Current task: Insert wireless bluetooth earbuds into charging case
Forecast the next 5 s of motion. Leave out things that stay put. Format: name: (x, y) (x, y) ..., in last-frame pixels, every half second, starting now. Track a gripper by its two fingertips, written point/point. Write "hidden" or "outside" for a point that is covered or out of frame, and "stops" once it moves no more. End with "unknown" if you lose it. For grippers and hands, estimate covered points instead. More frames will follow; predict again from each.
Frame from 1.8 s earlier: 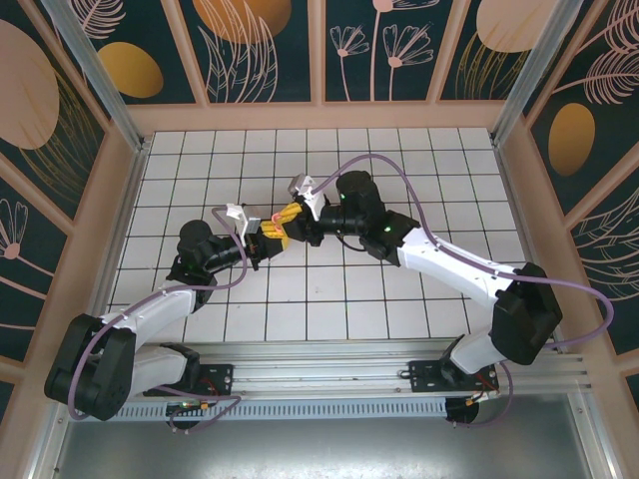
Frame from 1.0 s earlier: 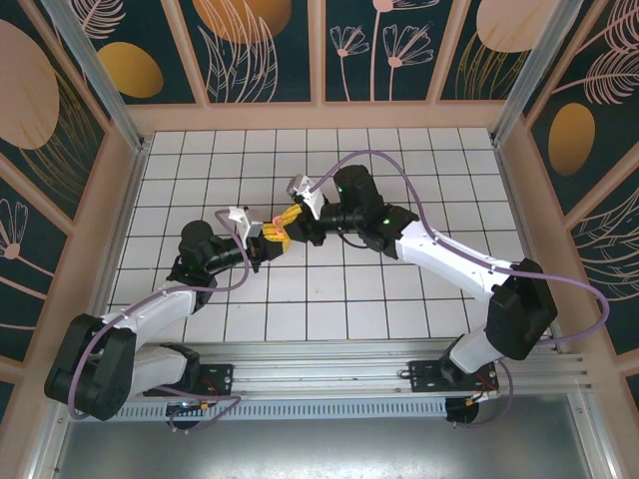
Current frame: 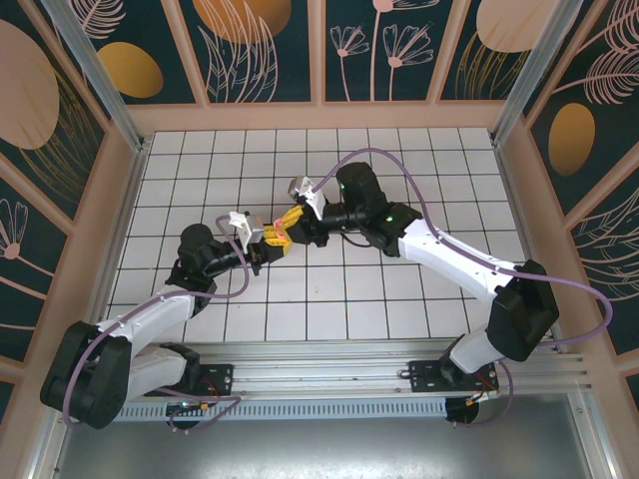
robot's right gripper: (280, 229)/(282, 223) (284, 226)/(285, 219) (282, 224)/(284, 217) (279, 227)/(281, 221) (278, 226)/(280, 220) (281, 228)/(283, 221) (295, 222)/(297, 216) (340, 242)/(345, 241) (358, 276)/(364, 276) (355, 284)/(367, 284) (355, 277)/(369, 276)

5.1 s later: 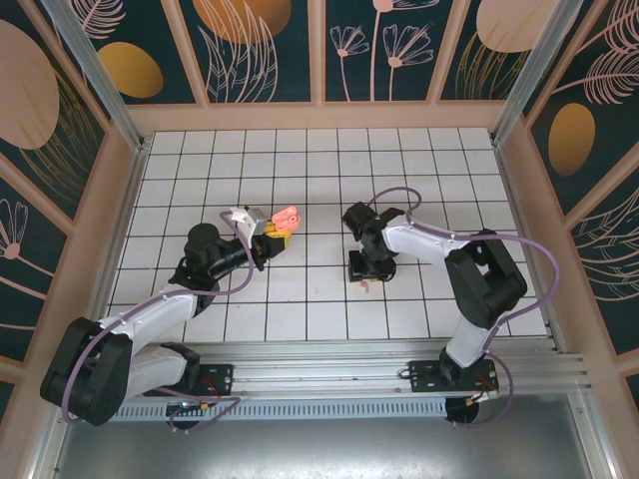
pink wireless earbud: (365, 286) hidden hidden hidden (301, 213) (288, 219) (284, 221) hidden hidden hidden (298, 227)
robot's right gripper: (355, 280)/(369, 279) (357, 285)/(367, 283) (359, 285)/(365, 284) (335, 238)/(341, 237) (303, 210)/(308, 205) (285, 225)/(287, 219) (282, 227)/(284, 221) (283, 230)/(287, 221) (285, 228)/(290, 218) (288, 228)/(295, 214) (305, 215)/(313, 197)

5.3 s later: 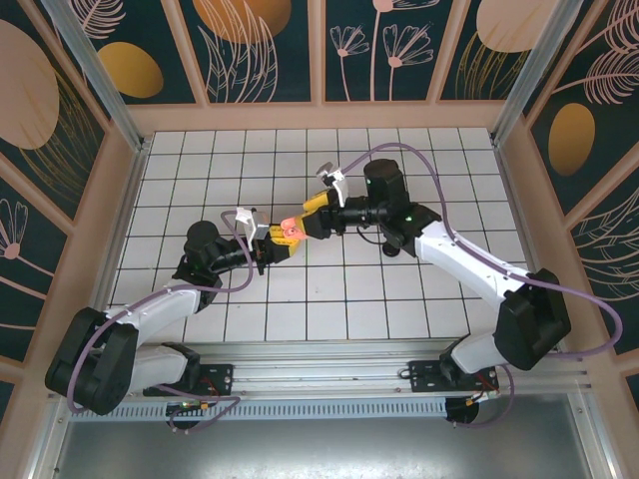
pink charging case: (294, 228) (294, 227) (294, 227) (294, 232) (320, 220) (349, 230) (358, 240) stops
robot's left gripper: (297, 234)/(299, 238) (298, 233)/(299, 238) (298, 232)/(300, 237) (299, 234)/(300, 238) (313, 221)/(315, 224) (351, 237)/(354, 236) (359, 245)/(362, 245) (355, 251)/(362, 249) (334, 247)/(353, 246) (242, 216)/(273, 209) (158, 246)/(193, 230)
robot's right gripper: (296, 222)/(303, 207) (300, 230)/(302, 215) (310, 220)/(316, 206) (298, 231)/(300, 217) (346, 198)/(358, 193) (379, 216)/(395, 219) (380, 215)/(396, 219) (380, 216)/(396, 219) (385, 215)/(404, 219) (415, 215)/(448, 224) (446, 234)/(481, 244)

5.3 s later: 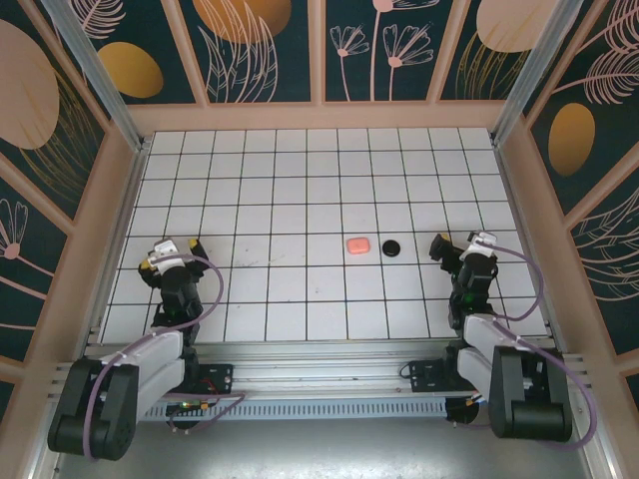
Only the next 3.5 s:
robot's left gripper: (151, 256)/(186, 240) (145, 234)/(182, 221) (144, 229)/(180, 216) (146, 230)/(182, 218) (155, 229)/(190, 219) (164, 218)/(198, 210) (167, 218)/(202, 212) (168, 218)/(203, 212)
robot's right gripper: (444, 235)/(478, 245) (430, 219)/(464, 221) stops

